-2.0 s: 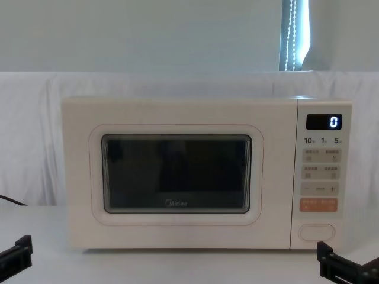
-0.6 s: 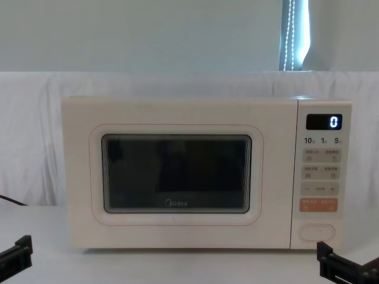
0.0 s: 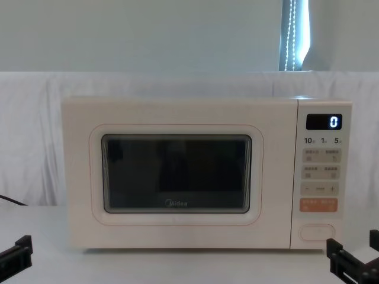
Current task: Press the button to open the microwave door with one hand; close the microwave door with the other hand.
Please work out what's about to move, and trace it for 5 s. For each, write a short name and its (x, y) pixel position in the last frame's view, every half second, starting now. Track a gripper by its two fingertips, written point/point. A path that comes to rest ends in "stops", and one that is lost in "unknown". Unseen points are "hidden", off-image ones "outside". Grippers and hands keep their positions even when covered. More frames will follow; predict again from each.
right gripper: (331, 247)/(374, 238) (347, 245)/(362, 242) (354, 245)/(359, 244) (347, 242)/(352, 242) (341, 238)/(345, 237) (338, 229)/(342, 228) (330, 227)/(334, 227) (325, 228)/(329, 228) (320, 231)/(324, 231) stops

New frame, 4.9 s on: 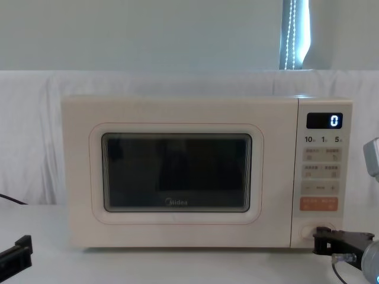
microwave door: (180, 173) (180, 173) (180, 173) (182, 174) (169, 179) (135, 189) (106, 197) (103, 197) stops
right gripper: (320, 233)/(324, 233) (320, 232)/(324, 232) (319, 232)/(323, 232) (319, 231)/(323, 231) (321, 231)/(325, 231) (325, 235)/(329, 235) (328, 237)/(332, 237) (326, 237)/(331, 236) (331, 242)/(336, 242) (356, 245)/(360, 244) (365, 243)/(371, 243)

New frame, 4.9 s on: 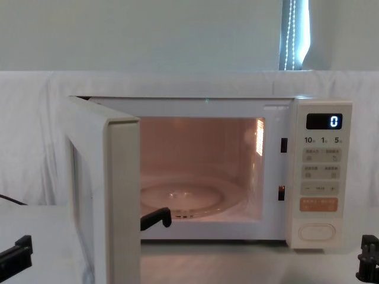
left gripper: (0, 244)/(26, 243) (0, 244)/(26, 243) (0, 244)/(26, 243) (0, 244)/(26, 243) (0, 244)/(26, 243) (0, 243)/(17, 243) (0, 243)/(7, 243) (0, 243)/(2, 243) outside outside (5, 191)/(10, 191)
right gripper: (366, 243)/(371, 243) (362, 243)/(373, 243) (348, 241)/(378, 243) (343, 242)/(378, 244) (338, 243)/(378, 245) stops

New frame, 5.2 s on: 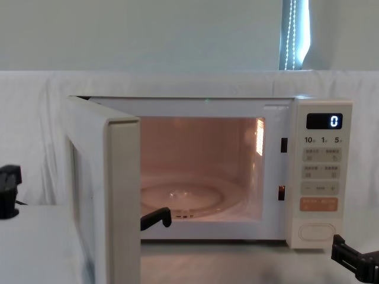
microwave door: (102, 197) (102, 197) (102, 197) (127, 198) (153, 199) (172, 196) (180, 190) (184, 185) (185, 181) (185, 179) (184, 177)
left gripper: (11, 173)/(15, 173) (30, 141)/(34, 141) (56, 127)/(61, 128) (86, 126)/(91, 127) (116, 124)/(121, 125) (142, 121)/(147, 122) (162, 118)/(166, 119) (174, 117)/(178, 118) (183, 112)/(187, 113) stops

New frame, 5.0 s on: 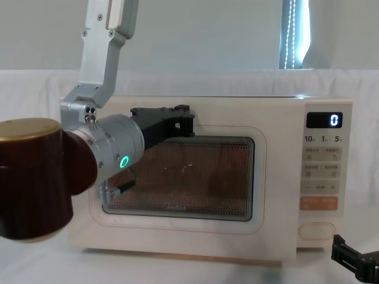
left gripper: (183, 111)/(187, 112) (184, 112)/(188, 113) (185, 113)/(189, 114) (187, 114)/(190, 115) (188, 114)/(192, 115) (190, 115)/(194, 115) (193, 114)/(196, 114) (185, 116)/(189, 117) (171, 121)/(175, 122) (135, 137)/(140, 138) (93, 170)/(98, 171)

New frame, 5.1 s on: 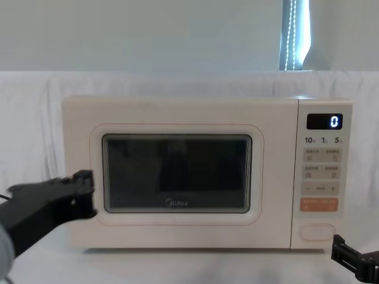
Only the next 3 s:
left gripper: (85, 177)/(89, 178) (72, 187)/(85, 188) (60, 197)/(81, 198) (48, 202)/(84, 203) (37, 201)/(96, 203) stops

